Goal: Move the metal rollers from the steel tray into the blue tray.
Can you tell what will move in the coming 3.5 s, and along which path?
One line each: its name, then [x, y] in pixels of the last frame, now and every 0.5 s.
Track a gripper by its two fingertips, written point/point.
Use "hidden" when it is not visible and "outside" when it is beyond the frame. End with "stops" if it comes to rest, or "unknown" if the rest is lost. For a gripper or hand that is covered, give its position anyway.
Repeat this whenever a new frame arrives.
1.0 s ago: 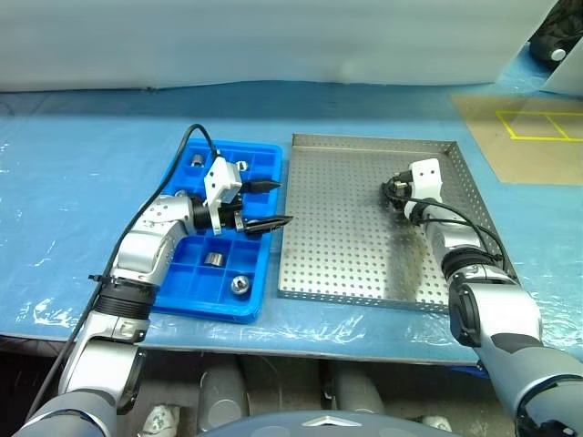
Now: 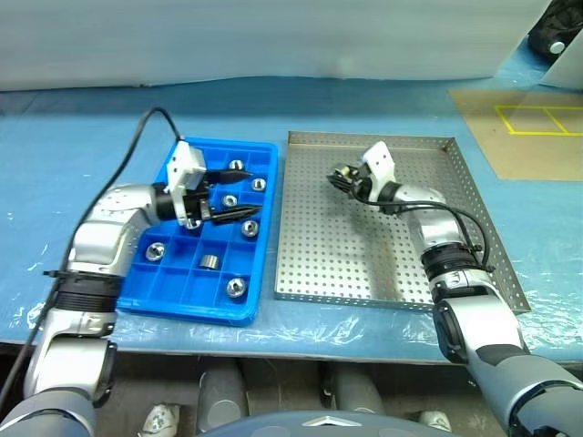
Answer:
metal roller: [343, 174] [246, 192] [199, 227] [193, 269] [193, 269] [192, 269] [195, 265] [187, 266]
left gripper: [253, 174]/[262, 208] [196, 195]/[210, 230] [151, 233]/[171, 270] [149, 243]/[170, 281] [157, 234]/[176, 272] [164, 225]/[182, 262] [183, 212]/[199, 249] [228, 193]/[242, 226]
right gripper: [339, 168]/[327, 178] [240, 186]/[234, 204] [195, 222]/[189, 241] [189, 263]/[185, 286] [189, 251]/[185, 277] [188, 239]/[185, 269] [216, 195]/[209, 232] [313, 168]/[294, 194]

